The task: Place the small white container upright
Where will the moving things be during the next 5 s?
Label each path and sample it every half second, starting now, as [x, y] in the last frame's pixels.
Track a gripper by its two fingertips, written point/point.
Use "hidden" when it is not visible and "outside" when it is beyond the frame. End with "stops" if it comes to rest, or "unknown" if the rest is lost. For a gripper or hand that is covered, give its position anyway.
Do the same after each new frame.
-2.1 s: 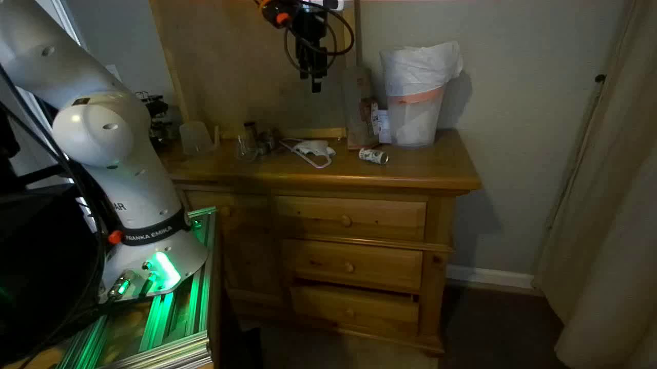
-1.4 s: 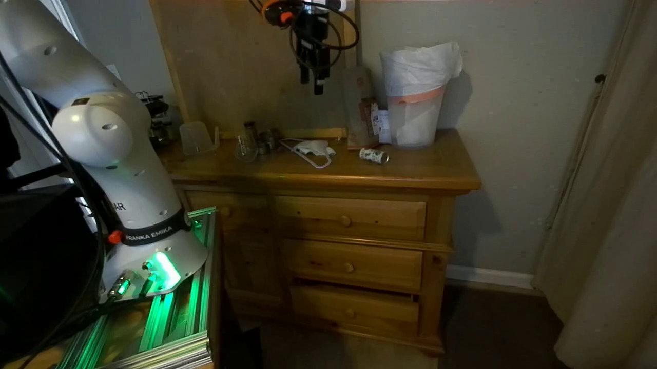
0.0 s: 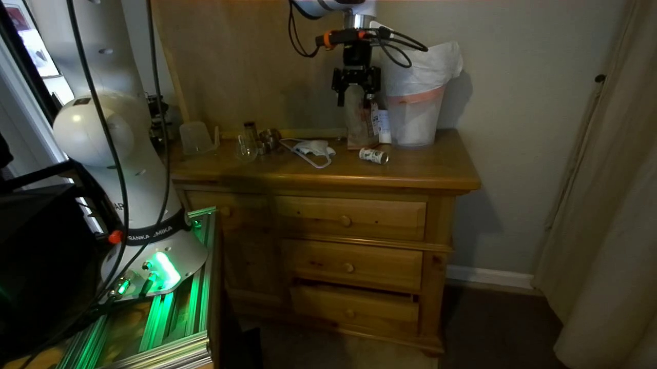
gripper: [367, 108]/[343, 107] [363, 114]/[336, 113] [352, 121]/[325, 120] [363, 121]/[335, 124] [366, 127]/[339, 132] [367, 137]/[342, 143] [371, 142]/[348, 150] [374, 145]/[351, 153] [372, 151]/[356, 157] stops

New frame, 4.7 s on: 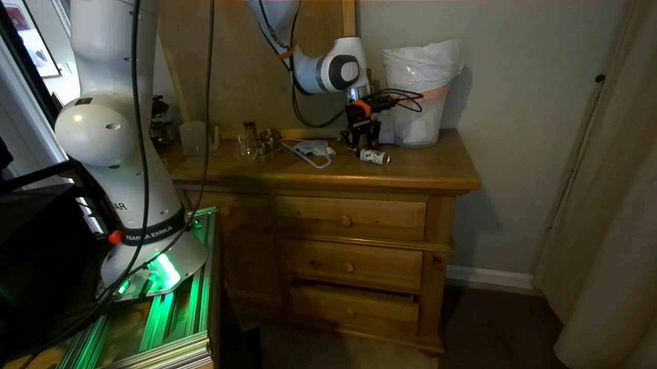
small white container: [375, 157] [377, 158] [379, 147] [376, 134] [386, 124] [387, 137] [387, 142] [388, 144] hidden hidden hidden
gripper: [371, 152]/[360, 156] [373, 153]/[361, 157] [377, 142]/[364, 146] [378, 125]/[364, 127] [390, 112]/[375, 112] [394, 123]/[379, 121] [392, 129]/[378, 126] [394, 122]/[380, 118] [398, 127]/[384, 121] [401, 139]/[387, 133] [408, 142]/[393, 136]

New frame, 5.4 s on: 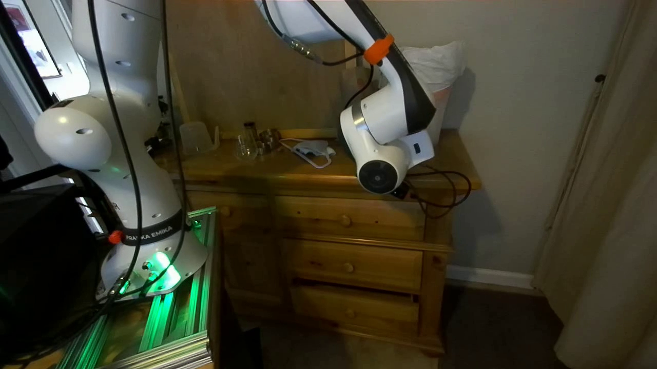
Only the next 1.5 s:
gripper: [407, 142]/[394, 136] [413, 144]/[389, 133] [422, 136]/[393, 124] [419, 108]/[387, 99]

